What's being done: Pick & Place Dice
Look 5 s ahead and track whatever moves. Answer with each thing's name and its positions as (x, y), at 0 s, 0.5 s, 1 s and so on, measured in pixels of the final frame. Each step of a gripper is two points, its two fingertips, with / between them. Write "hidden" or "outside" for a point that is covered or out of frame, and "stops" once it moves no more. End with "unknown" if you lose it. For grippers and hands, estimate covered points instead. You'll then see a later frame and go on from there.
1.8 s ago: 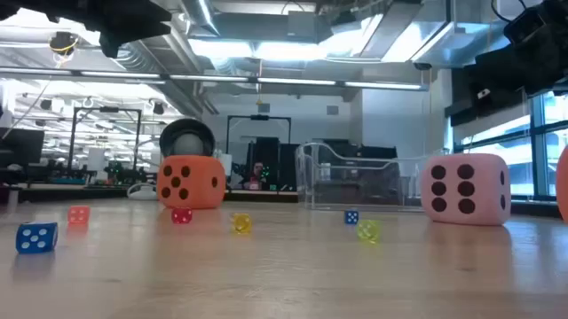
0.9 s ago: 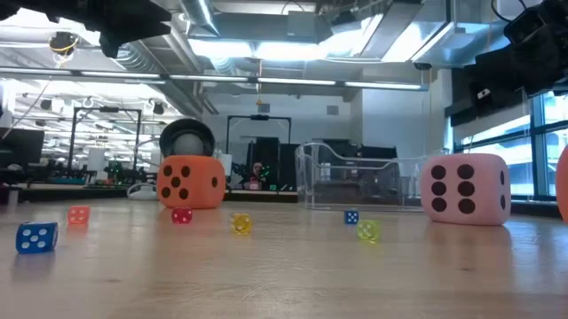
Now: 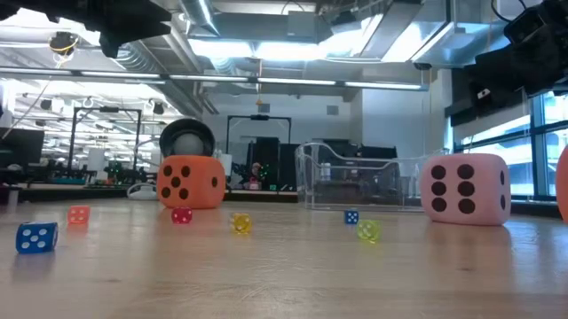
robot's left gripper: (171, 29)/(172, 20) (171, 29)/(172, 20) (171, 29)/(172, 20) (171, 28)/(172, 19) (172, 31)/(174, 19) (174, 33)/(176, 23) (172, 39)/(175, 29) (172, 25)/(175, 18) (187, 29)/(190, 23) (221, 68)/(225, 62) (229, 27)/(231, 18)
robot's right gripper: (477, 59)/(466, 68) (477, 59)/(466, 68) (477, 59)/(466, 68) (477, 61)/(465, 67) (477, 50)/(465, 60) (466, 50)/(457, 60) (458, 35)/(451, 45) (441, 58)/(440, 65) (452, 30)/(446, 39) (431, 21)/(425, 31) (429, 93)/(429, 99)

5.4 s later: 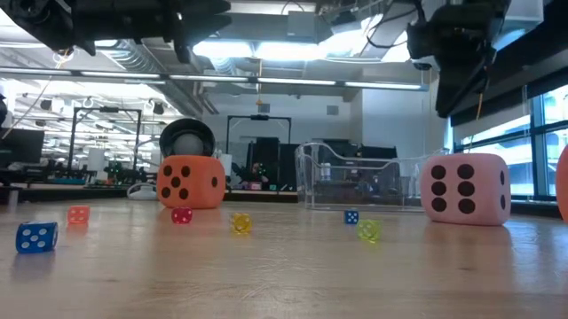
large pink foam die: (465, 189) (465, 189) (465, 189) (462, 188) (447, 187) (441, 187) (434, 188) (433, 188) stops
robot's right gripper: (438, 112)/(441, 118) (449, 118)/(456, 127) (456, 133)/(466, 144) (465, 162)/(476, 178) (439, 153)/(449, 173) (434, 150)/(435, 156) (418, 117)/(418, 117) (420, 80)/(420, 95) (423, 112)/(434, 140) (416, 138)/(426, 162) (421, 155)/(429, 181)

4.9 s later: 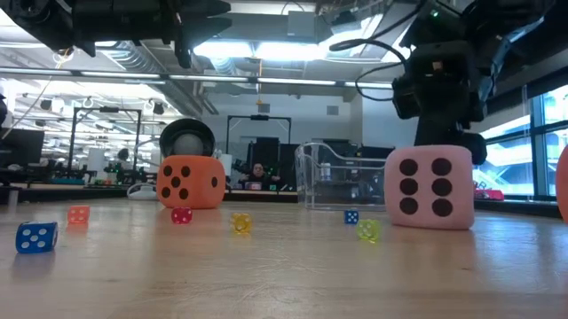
large pink foam die: (429, 187) (431, 186) (398, 133) (357, 66) (349, 102) (339, 124) (352, 146) (380, 174) (378, 183) (373, 185) (373, 185)
robot's left gripper: (231, 19)/(230, 8) (231, 19)/(230, 8) (231, 19)/(230, 8) (231, 19)/(230, 8) (231, 20)/(230, 8) (231, 20)/(230, 8) (231, 20)/(230, 8) (231, 20)/(230, 9) (231, 19)/(229, 8) (224, 56)/(231, 44) (222, 48)/(225, 40)
robot's right gripper: (420, 155)/(429, 180) (426, 165)/(429, 178) (418, 130)/(419, 139) (374, 44)/(374, 49) (363, 74)/(365, 75) (344, 103)/(346, 104) (343, 104)/(347, 105) (341, 103)/(349, 106) (328, 69)/(335, 73) (343, 51)/(351, 54) (373, 79)/(380, 77)

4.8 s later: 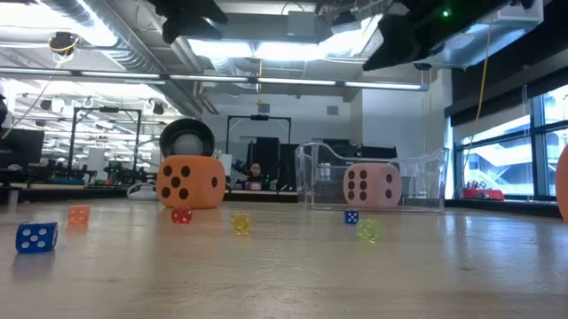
large orange foam die: (191, 182) (191, 182) (191, 182) (191, 182) (191, 182) (192, 182) (199, 182) (206, 175) (239, 124) (294, 82) (320, 110)
robot's left gripper: (222, 34)/(226, 22) (208, 112)/(207, 112) (206, 151)/(199, 157) (186, 145)/(176, 152) (189, 144)/(179, 152) (191, 171)/(180, 183) (185, 196)/(178, 210) (195, 170)/(194, 174) (221, 104)/(222, 105) (276, 58)/(279, 59) (305, 102)/(308, 103)
robot's right gripper: (364, 68)/(372, 67) (380, 89)/(387, 86) (380, 89)/(387, 86) (380, 90)/(387, 87) (379, 92)/(387, 89) (378, 93)/(385, 90) (378, 93)/(385, 91) (379, 92)/(387, 89) (388, 74)/(397, 72) (393, 58)/(401, 57) (394, 55)/(401, 55)

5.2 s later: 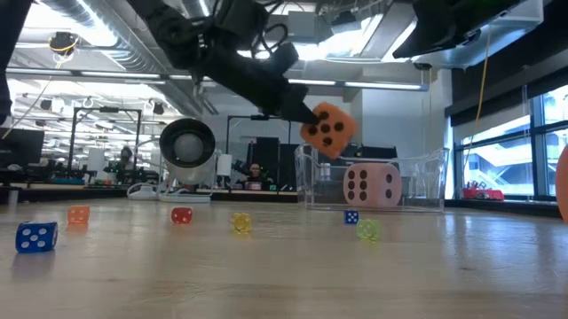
large orange foam die: (328, 130) (324, 137) (327, 153) (330, 169) (333, 184) stops
robot's left gripper: (312, 117)/(314, 118) (309, 121)/(314, 124) (308, 121)/(315, 125) (297, 76)/(303, 76) (237, 35)/(240, 26) (189, 18)/(188, 2) (120, 15)/outside outside outside outside (11, 90)/outside
robot's right gripper: (394, 55)/(401, 55) (392, 55)/(399, 56) (392, 55)/(399, 56) (392, 55)/(399, 56) (390, 57)/(396, 58) (386, 53)/(390, 57) (382, 54)/(386, 61) (361, 83)/(367, 88) (349, 94)/(353, 100) (339, 74)/(343, 83) (338, 71)/(342, 81)

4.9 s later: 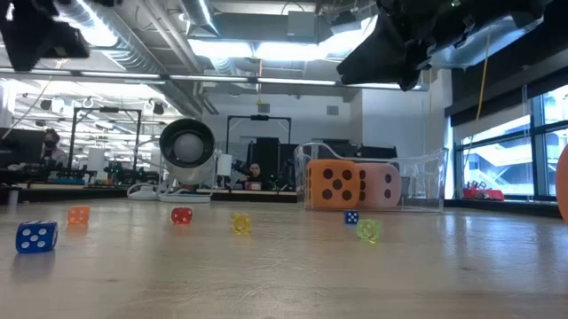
large red foam die: hidden hidden hidden hidden hidden hidden hidden hidden (257, 19) (283, 47) (347, 83)
robot's left gripper: (21, 73)/outside outside outside outside outside outside outside (122, 15)/(122, 15) outside (260, 27)/(260, 27) (328, 63)/(328, 63)
robot's right gripper: (338, 71)/(342, 81) (338, 71)/(342, 81) (338, 71)/(342, 81) (338, 71)/(342, 81) (338, 70)/(341, 80) (338, 71)/(341, 80) (342, 58)/(349, 68) outside outside outside outside

